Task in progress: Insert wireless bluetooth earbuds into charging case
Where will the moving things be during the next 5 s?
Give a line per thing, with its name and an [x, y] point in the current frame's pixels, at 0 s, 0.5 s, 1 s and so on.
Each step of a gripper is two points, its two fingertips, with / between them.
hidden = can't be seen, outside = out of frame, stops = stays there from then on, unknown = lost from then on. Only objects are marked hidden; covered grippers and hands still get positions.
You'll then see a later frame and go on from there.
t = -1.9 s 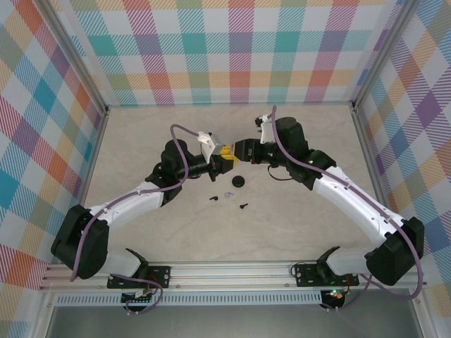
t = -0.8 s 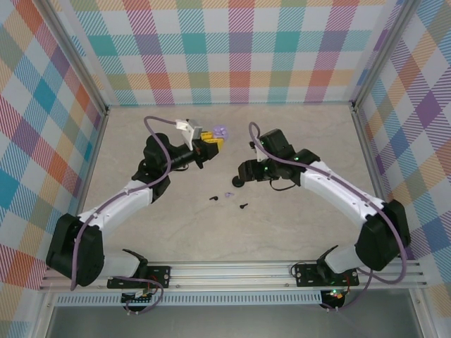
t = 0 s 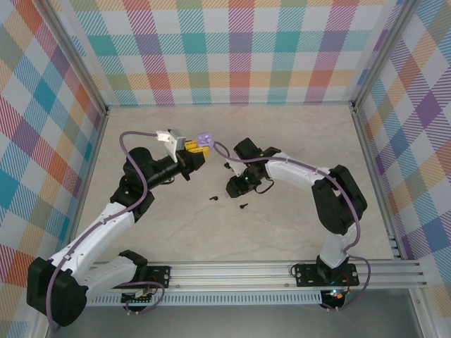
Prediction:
robot's right gripper: [233, 194]/[240, 190] [229, 194]/[235, 189] [229, 197]/[236, 192] [231, 196]/[234, 194] [228, 198]/[234, 194] [227, 195]/[233, 190] [226, 196]/[232, 191] [227, 196]/[233, 191] [229, 195]/[233, 191] [230, 193]/[234, 190] [235, 184]/[239, 182]

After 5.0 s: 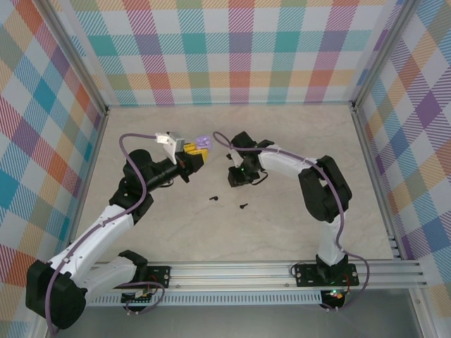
purple charging case: [203, 143] [205, 146] [211, 152] [221, 157] [225, 158] stops
robot's left gripper: [202, 146]/[205, 149] [204, 148]/[207, 151] [210, 155]/[213, 157] [222, 160]/[224, 163] [227, 164]/[230, 167] [228, 161]/[230, 164] [228, 161]/[230, 165] [228, 161]/[230, 164] [228, 161]/[230, 165] [228, 160]/[231, 163] [228, 158]/[231, 161]
robot's right gripper: [235, 184]/[239, 183] [242, 168]/[246, 168] [243, 151]/[246, 151] [240, 149]/[244, 148] [233, 150]/[237, 148] [230, 148]/[235, 147] [229, 149]/[233, 147] [229, 149]/[233, 147] [227, 150]/[232, 149] stops

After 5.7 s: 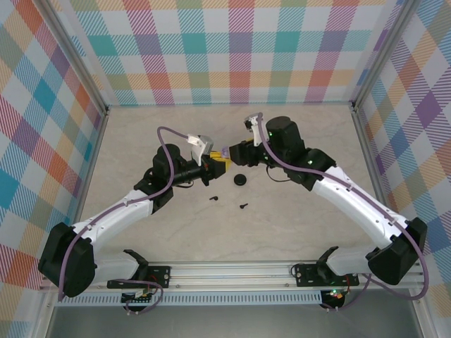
purple charging case: [227, 154] [234, 153] [239, 155] [242, 157] [241, 156] [230, 151] [210, 145] [206, 154] stops
purple earbud: [226, 154] [232, 154] [237, 155] [240, 156] hidden hidden hidden hidden hidden hidden hidden
robot's left gripper: [228, 158]/[230, 161] [232, 160]/[234, 163] [239, 157]/[241, 161] [242, 159]/[243, 163] [242, 156]/[243, 159] [233, 152]/[236, 154] [210, 147]/[213, 147] [209, 156]/[212, 155] [207, 158]/[212, 157] [197, 159]/[209, 158] [198, 156]/[209, 155]
robot's right gripper: [233, 147]/[245, 143] [259, 147]/[268, 146] [250, 152]/[255, 152] [248, 154]/[252, 154] [252, 153]/[256, 152] [262, 155]/[269, 154] [263, 156]/[270, 155] [263, 156]/[270, 156] [264, 157]/[271, 156] [264, 160]/[272, 159] [260, 170]/[268, 170]

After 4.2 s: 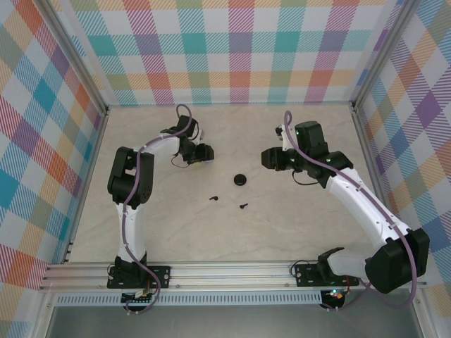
robot's left gripper: [201, 159]/[211, 158] [193, 156]/[205, 156] [211, 159]/[220, 158] [234, 164]/[240, 163] [240, 170]/[245, 170] [237, 176]/[241, 175] [232, 179]/[237, 178] [227, 177]/[234, 176] [229, 176]/[236, 175] [230, 180]/[237, 178] [232, 181]/[238, 179]
robot's right gripper: [264, 157]/[271, 156] [263, 162]/[272, 161] [258, 175]/[264, 175] [251, 184]/[255, 185] [248, 189]/[252, 189] [248, 183]/[251, 184] [249, 180]/[253, 181] [244, 176]/[251, 178] [243, 179]/[248, 180] stops

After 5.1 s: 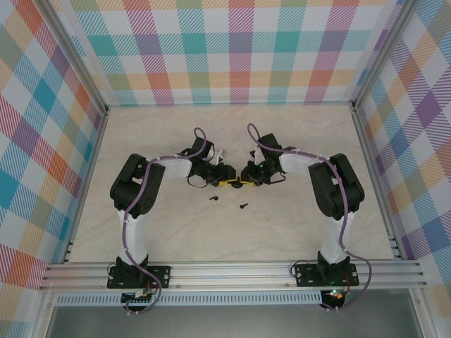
black charging case: [237, 182] [237, 182] [237, 182] [233, 157] [234, 150] [236, 152] [238, 154] [240, 156] [240, 155] [240, 151] [240, 149]
robot's left gripper: [233, 182]/[238, 180] [235, 182]/[240, 180] [236, 182]/[239, 181] [231, 157]/[233, 157] [233, 149]/[234, 151] [238, 153]/[239, 157] [239, 155]/[241, 159] [237, 153]/[240, 160] [238, 152]/[241, 159] stops
robot's right gripper: [243, 182]/[246, 183] [243, 181]/[246, 182] [246, 181]/[251, 183] [251, 159]/[259, 160] [246, 160]/[251, 156] [244, 158]/[246, 153] [242, 159]/[243, 155] [243, 158]/[244, 155] [243, 156]/[244, 154] [243, 152]/[245, 149] [243, 150]/[244, 148]

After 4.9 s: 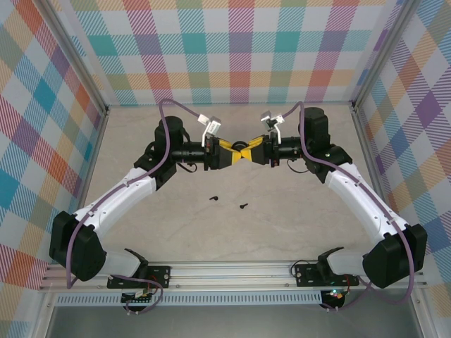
robot's left gripper: [239, 151]/[241, 156] [241, 151]/[241, 154] [240, 150]/[242, 154] [240, 152]/[241, 154] [241, 150]/[242, 153] [241, 150]/[242, 154] [242, 152]/[242, 156] [241, 152]/[242, 156] [243, 158]/[244, 162] stops
robot's right gripper: [243, 151]/[244, 148] [243, 150]/[244, 147] [243, 150]/[244, 147] [241, 153]/[244, 147] [244, 156]/[251, 146] [248, 158]/[255, 147] [247, 155]/[255, 144] [248, 152]/[257, 142] [250, 147]/[260, 137] [249, 153]/[257, 142] [247, 155]/[255, 145]

